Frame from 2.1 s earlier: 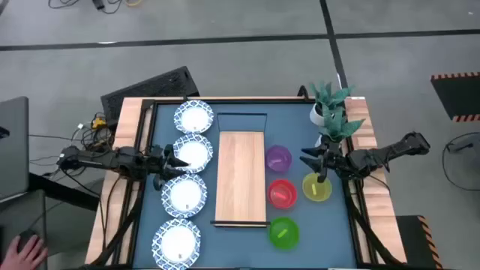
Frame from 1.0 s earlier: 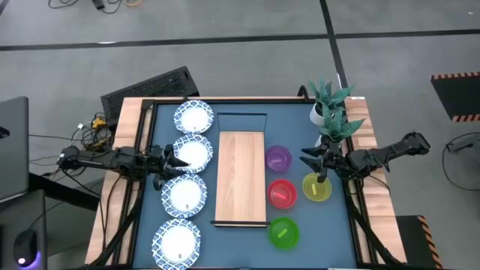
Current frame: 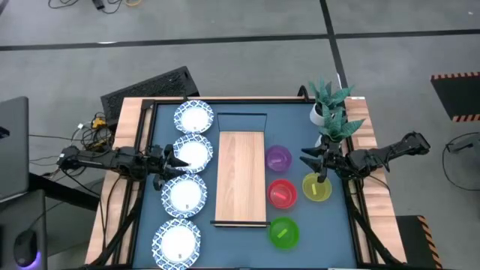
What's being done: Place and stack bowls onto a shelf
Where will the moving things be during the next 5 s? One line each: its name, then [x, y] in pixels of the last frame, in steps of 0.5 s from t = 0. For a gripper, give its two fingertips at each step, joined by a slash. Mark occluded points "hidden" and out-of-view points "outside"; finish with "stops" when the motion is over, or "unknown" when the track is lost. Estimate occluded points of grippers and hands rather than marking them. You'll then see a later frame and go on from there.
robot's left gripper: [189, 167]/[186, 173] [189, 167]/[186, 173] [188, 167]/[186, 174] [188, 157]/[187, 161] [187, 149]/[186, 150] [183, 141]/[183, 142] [178, 134]/[176, 136] [175, 126]/[177, 130] [167, 115]/[174, 121] [178, 126]/[186, 133] [182, 126]/[189, 133]
robot's right gripper: [300, 157]/[301, 150] [300, 157]/[301, 150] [300, 157]/[301, 150] [300, 157]/[301, 150] [300, 157]/[301, 149] [301, 152]/[302, 148] [315, 128]/[314, 125] [303, 121]/[308, 115] [284, 118]/[292, 109] [282, 147]/[288, 138] [274, 176]/[277, 166]

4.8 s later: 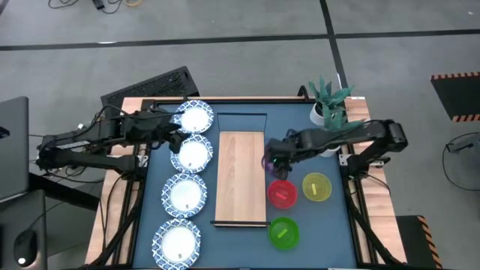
purple bowl: [278, 158] hidden hidden hidden hidden hidden hidden hidden [243, 142] stops
robot's right gripper: [276, 163]/[280, 153] [270, 177]/[273, 167] [272, 173]/[275, 165] [274, 167]/[274, 167] [270, 158]/[270, 158] [248, 156]/[247, 156] [245, 154]/[245, 153] [245, 154]/[244, 153] [243, 156]/[242, 146] [271, 168]/[275, 158] [281, 192]/[285, 182]

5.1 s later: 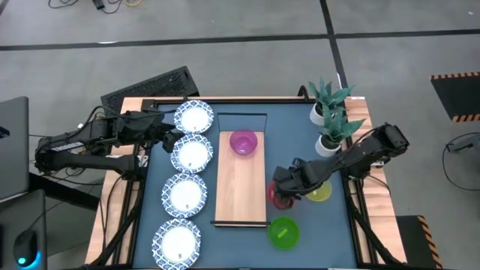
red bowl: [282, 194] [281, 194] [276, 186] [263, 168] [251, 149] [245, 140] stops
robot's right gripper: [283, 188]/[287, 179] [280, 184]/[282, 180] [287, 176]/[287, 176] [280, 139]/[280, 139] [258, 133]/[258, 133] [254, 131]/[255, 131] [252, 129]/[252, 129] [250, 131]/[250, 131] [251, 131]/[253, 130] [254, 132]/[257, 130] [297, 164]/[303, 161]

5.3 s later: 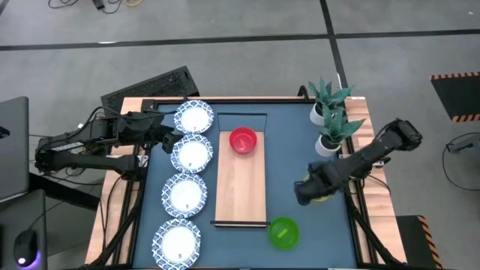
yellow bowl: [317, 187] [315, 187] [313, 187] [305, 175] [276, 138] [250, 134] [244, 136] [244, 137] stops
robot's right gripper: [314, 191]/[321, 190] [327, 191]/[337, 192] [322, 193]/[328, 194] [317, 181]/[317, 181] [290, 132]/[290, 132] [255, 135]/[255, 135] [252, 136]/[252, 136] [251, 135]/[253, 135] [247, 133]/[255, 132] [274, 157]/[283, 152] [286, 216]/[294, 208]

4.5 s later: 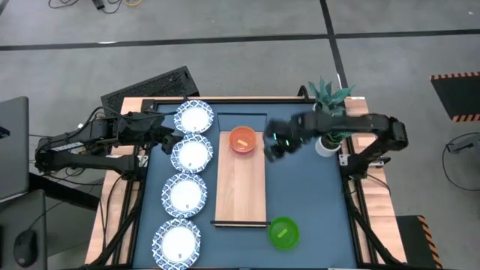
green bowl: [283, 233] [283, 233] [286, 229] [292, 208] [278, 159] [259, 142] [245, 135] [244, 136] stops
robot's right gripper: [274, 157]/[283, 152] [286, 216]/[294, 208] [290, 222]/[296, 217] [302, 205]/[302, 205] [289, 153]/[289, 153] [260, 134]/[260, 134] [253, 132]/[253, 132] [254, 134]/[254, 134] [252, 133]/[254, 133] [249, 133]/[256, 130] [243, 125]/[249, 121]

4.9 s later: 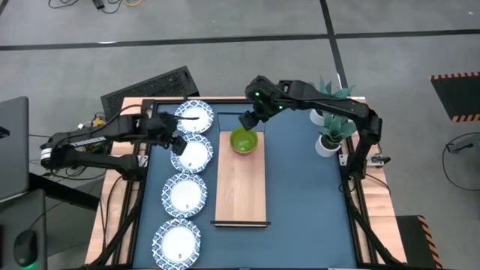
blue and white patterned plate: [191, 154] [191, 154] [191, 154] [191, 154] [191, 154] [191, 153] [190, 151] [191, 151] [192, 150] [194, 149] [211, 140]
robot's right gripper: [243, 124]/[250, 120] [224, 146]/[227, 137] [207, 161]/[206, 151] [203, 169]/[200, 159] [208, 168]/[205, 160] [207, 166]/[204, 160] [209, 165]/[206, 159] [207, 164]/[204, 159] [206, 161]/[206, 161] [205, 160]/[205, 160] [228, 152]/[228, 152]

